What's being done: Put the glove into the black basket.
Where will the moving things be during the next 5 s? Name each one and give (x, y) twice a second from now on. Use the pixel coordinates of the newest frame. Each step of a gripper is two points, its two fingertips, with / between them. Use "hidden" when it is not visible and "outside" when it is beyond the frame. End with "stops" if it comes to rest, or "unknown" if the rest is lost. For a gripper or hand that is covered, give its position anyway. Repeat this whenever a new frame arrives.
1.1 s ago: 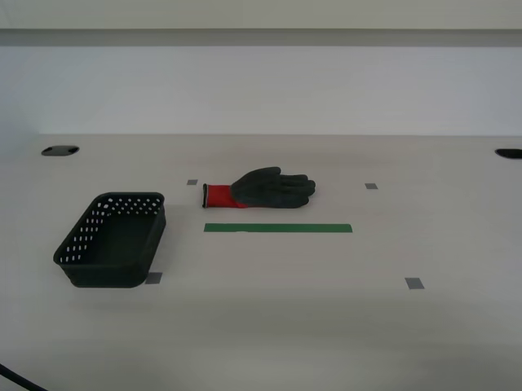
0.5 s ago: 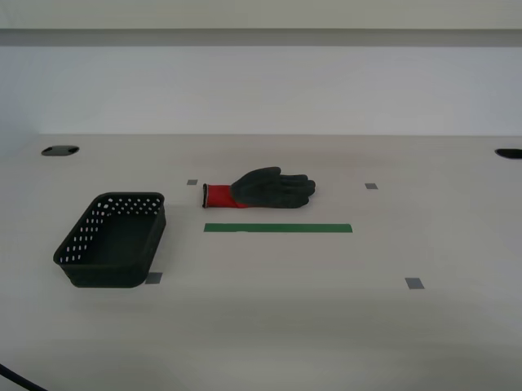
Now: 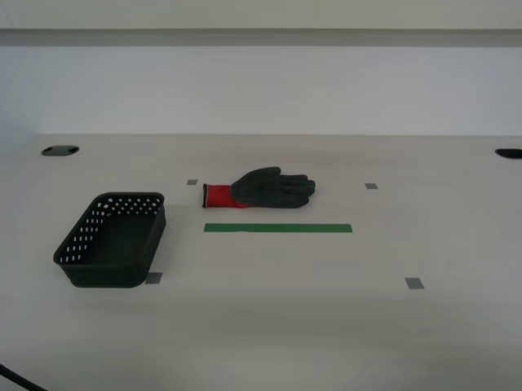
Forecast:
robot's left gripper: outside outside outside outside (236, 71)/(236, 71) (267, 127)/(267, 127) (267, 163)/(267, 163) (272, 171)/(277, 171) (260, 162)/(279, 165) (250, 177)/(265, 180) (197, 192)/(212, 196)

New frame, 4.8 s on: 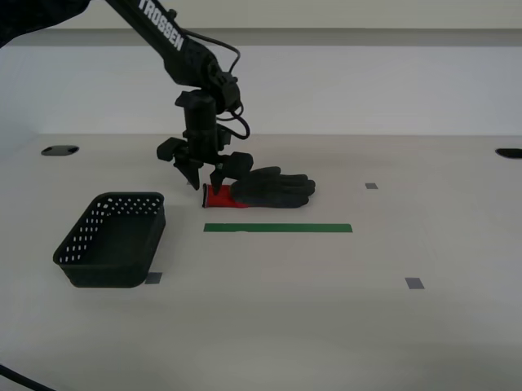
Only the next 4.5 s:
black glove with red cuff: (263, 190) (263, 190) (264, 189) (254, 174) (223, 145) (189, 163) (156, 182) (128, 197) (122, 202) (117, 206)
robot's left gripper: (200, 191)/(217, 195) (203, 196)/(218, 198) (207, 205)/(217, 206) (209, 198)/(210, 198) (188, 91)/(188, 91) (93, 72)/(93, 72) (80, 170)/(80, 170) (72, 174)/(96, 176) (75, 148)/(90, 149) (86, 129)/(86, 129)

